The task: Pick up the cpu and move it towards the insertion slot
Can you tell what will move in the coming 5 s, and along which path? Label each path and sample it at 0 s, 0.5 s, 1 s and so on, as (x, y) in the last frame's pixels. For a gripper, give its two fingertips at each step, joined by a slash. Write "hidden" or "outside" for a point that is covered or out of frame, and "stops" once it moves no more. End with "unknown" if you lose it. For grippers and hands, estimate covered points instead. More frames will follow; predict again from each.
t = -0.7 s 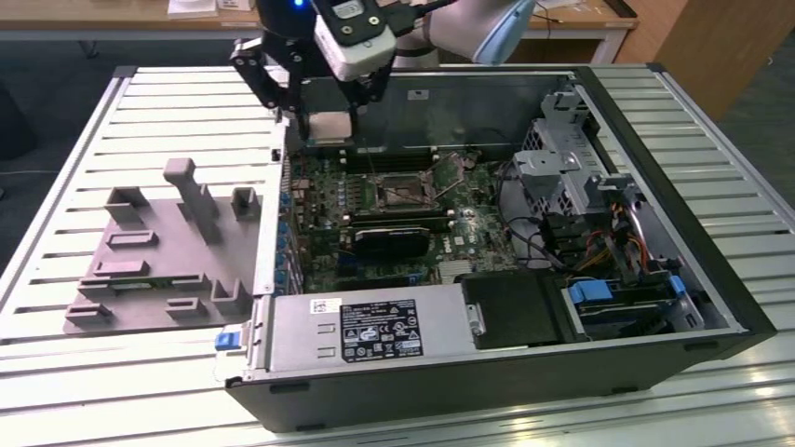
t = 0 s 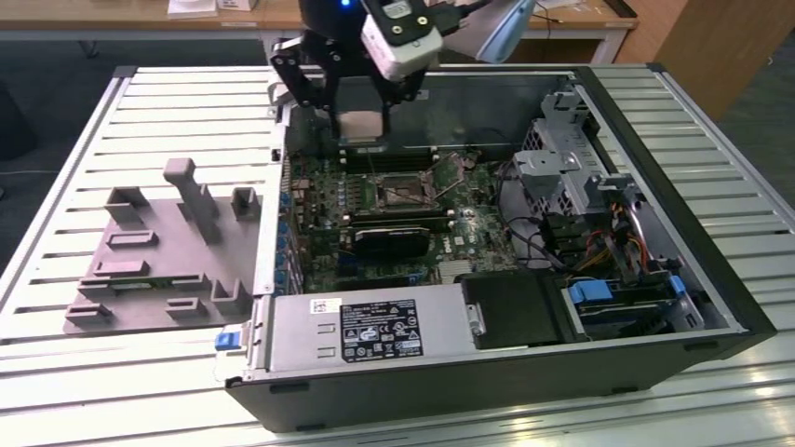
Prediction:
silver square CPU: (360, 124) (384, 123) (402, 122) (411, 119) (420, 115) (428, 112) (434, 110) stops
gripper: (399, 135)/(356, 138) (420, 135)/(378, 137) (436, 134)/(394, 136) (445, 131)/(403, 133) (457, 128)/(416, 130) (465, 124)/(425, 126) (466, 119)/(426, 121) stops

